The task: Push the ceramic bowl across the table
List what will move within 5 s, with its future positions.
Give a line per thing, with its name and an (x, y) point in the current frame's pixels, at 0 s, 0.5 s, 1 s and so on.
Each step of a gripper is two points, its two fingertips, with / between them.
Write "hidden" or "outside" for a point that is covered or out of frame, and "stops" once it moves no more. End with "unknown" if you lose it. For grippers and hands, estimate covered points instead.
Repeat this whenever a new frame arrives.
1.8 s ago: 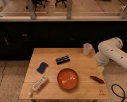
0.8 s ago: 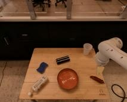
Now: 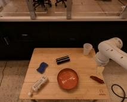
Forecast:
robot's right gripper: (98, 73)/(94, 59) (98, 73)/(94, 59) (93, 74)/(89, 60) (91, 76)/(87, 62) (89, 78)/(85, 64) (87, 79)/(82, 66) (85, 80)/(81, 67) (83, 80)/(80, 69) (80, 76)/(80, 74) (80, 76)/(79, 75) (79, 77)/(78, 76)

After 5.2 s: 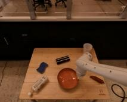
red ceramic bowl: (68, 78) (68, 79) (68, 80) (68, 80) (68, 80) (68, 79) (69, 79) (69, 77) (70, 75) (71, 73) (73, 71)
robot's right gripper: (78, 77)/(78, 76) (77, 77)/(76, 76) (75, 76)/(75, 75) (74, 75)/(74, 74) (74, 73)/(73, 72) (72, 72)/(72, 70) (72, 70)/(72, 69) (73, 69)/(73, 68) (75, 69)/(75, 68) (77, 69)/(76, 68) (78, 69)/(78, 68)

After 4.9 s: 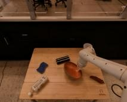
red ceramic bowl: (73, 71) (75, 71) (76, 72) (77, 71) (77, 71) (77, 71) (77, 70) (78, 70) (78, 69) stops
robot's right gripper: (78, 69)/(78, 68) (79, 68)/(78, 67) (78, 67)/(77, 66) (78, 68)/(77, 67) (79, 68)/(78, 67) (80, 67)/(79, 66) (80, 66)/(80, 65) (80, 65)/(80, 65) (81, 65)/(80, 64) stops

